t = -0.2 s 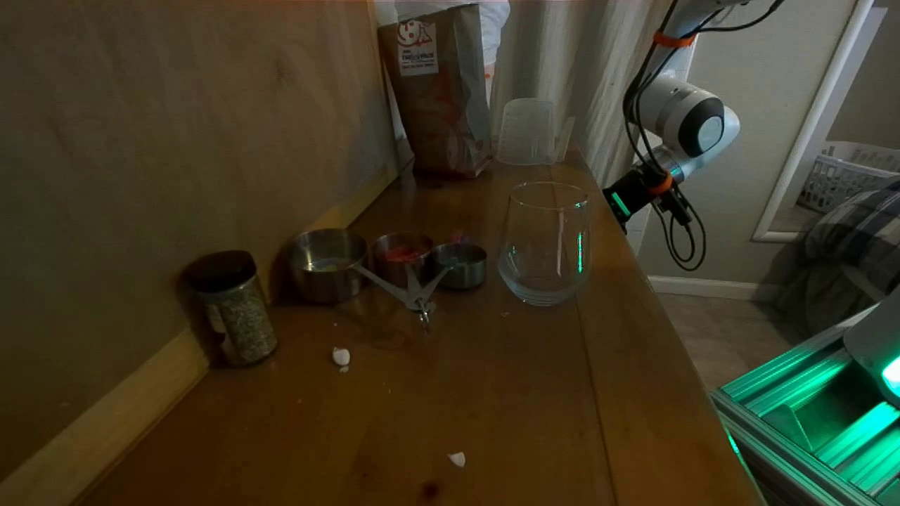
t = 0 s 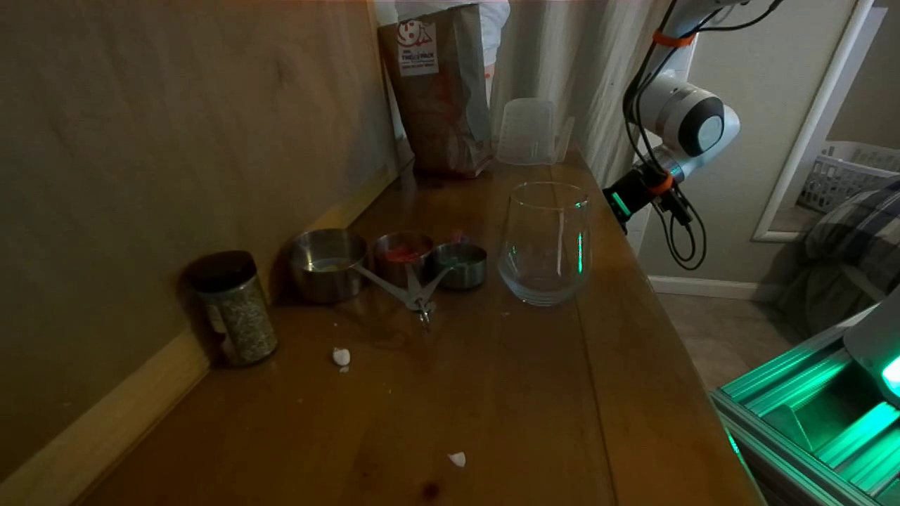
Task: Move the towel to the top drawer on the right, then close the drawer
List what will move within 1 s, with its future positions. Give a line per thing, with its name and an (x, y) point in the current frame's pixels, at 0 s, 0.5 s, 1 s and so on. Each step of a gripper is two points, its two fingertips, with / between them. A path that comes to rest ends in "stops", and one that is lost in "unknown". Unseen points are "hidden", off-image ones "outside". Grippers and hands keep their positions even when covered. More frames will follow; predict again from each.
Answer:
gripper: (576, 240)/(575, 240) (598, 235)/(597, 235) (638, 220)/(622, 213)

